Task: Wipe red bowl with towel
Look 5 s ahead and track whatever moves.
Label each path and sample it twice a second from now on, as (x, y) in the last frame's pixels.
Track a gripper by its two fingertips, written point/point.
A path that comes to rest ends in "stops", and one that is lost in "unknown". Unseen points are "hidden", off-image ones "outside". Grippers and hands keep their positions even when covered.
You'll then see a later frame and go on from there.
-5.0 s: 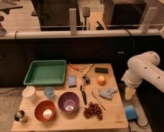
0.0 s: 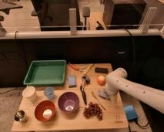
light blue towel: (108, 93) (107, 94) (107, 95) (107, 95) (107, 96) (107, 96) (106, 97) (106, 96) (103, 92) (95, 90) (84, 91)
robot's right gripper: (113, 103)/(102, 89) (113, 103)/(101, 91) (113, 104)/(101, 92) (113, 104)/(100, 93) (112, 105)/(100, 94) (112, 105)/(101, 95) (108, 101)/(105, 98) (106, 99)/(105, 98) (104, 93)/(104, 92) (95, 91)/(95, 91) (83, 93)/(82, 93)

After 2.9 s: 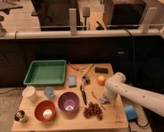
light blue towel: (106, 97) (106, 97) (104, 93) (97, 90) (86, 91) (80, 93) (76, 95) (72, 97) (67, 99) (63, 101) (58, 103)
robot's right gripper: (109, 102)/(104, 97) (107, 99)/(106, 99) (105, 94)/(104, 94) (97, 91)/(96, 90) (86, 93)/(85, 92) (77, 95)/(76, 94) (71, 95)/(70, 95) (61, 99)/(60, 99) (55, 102)/(53, 102) (48, 105)/(47, 105) (43, 108)/(42, 108)

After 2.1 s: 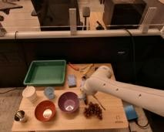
light blue towel: (84, 91) (79, 93) (75, 95) (71, 97) (66, 99) (62, 101) (58, 103) (53, 105) (49, 107) (45, 109) (43, 110)
robot's right gripper: (83, 93)/(82, 93) (76, 95)/(75, 95) (69, 96)/(68, 96) (60, 100)/(59, 100) (52, 102)/(51, 102) (47, 105)/(45, 105) (43, 108)/(42, 108) (43, 110)/(42, 110) (43, 111)/(42, 111) stops

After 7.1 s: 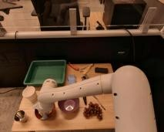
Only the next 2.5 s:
light blue towel: (42, 111) (45, 109) (46, 108) (45, 109) (44, 110) (45, 112)
robot's right gripper: (43, 115)/(42, 115) (47, 111)/(46, 112) (48, 108)/(47, 108) (46, 108)/(44, 108) (43, 112)/(42, 112) (45, 117)/(44, 117)

